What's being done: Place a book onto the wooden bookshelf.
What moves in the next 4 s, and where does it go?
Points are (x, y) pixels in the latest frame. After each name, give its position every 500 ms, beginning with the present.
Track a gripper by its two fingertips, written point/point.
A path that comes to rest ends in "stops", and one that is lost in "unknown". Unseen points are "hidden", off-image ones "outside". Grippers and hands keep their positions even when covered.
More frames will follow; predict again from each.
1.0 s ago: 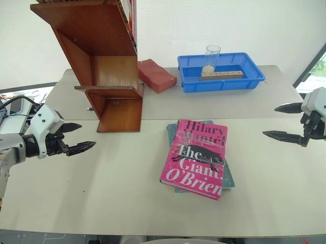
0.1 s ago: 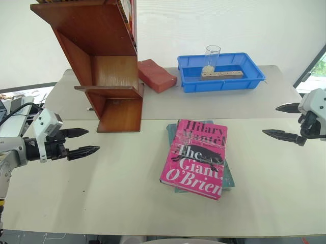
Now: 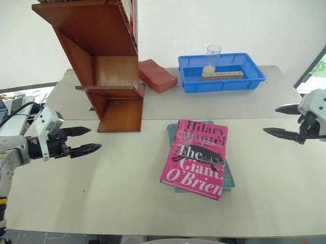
pink hardcover book: (196, 157) (196, 157) (194, 157) (182, 152) (172, 143) (161, 108) (145, 74) (130, 74) (118, 77)
left gripper: (91, 130)/(102, 145) (143, 146)/(149, 146) (166, 153)/(171, 150) (168, 152)/(172, 149) (160, 148)/(164, 145) (149, 120)/(152, 116) (129, 74)/(131, 70) (114, 73)/(115, 66) (101, 76)/(102, 66)
right gripper: (275, 110)/(263, 129) (246, 141)/(245, 145) (225, 149)/(226, 150) (216, 147)/(217, 148) (217, 145)/(217, 146) (224, 130)/(225, 131) (224, 98)/(224, 100) (221, 88)/(222, 90) (219, 86)/(219, 88)

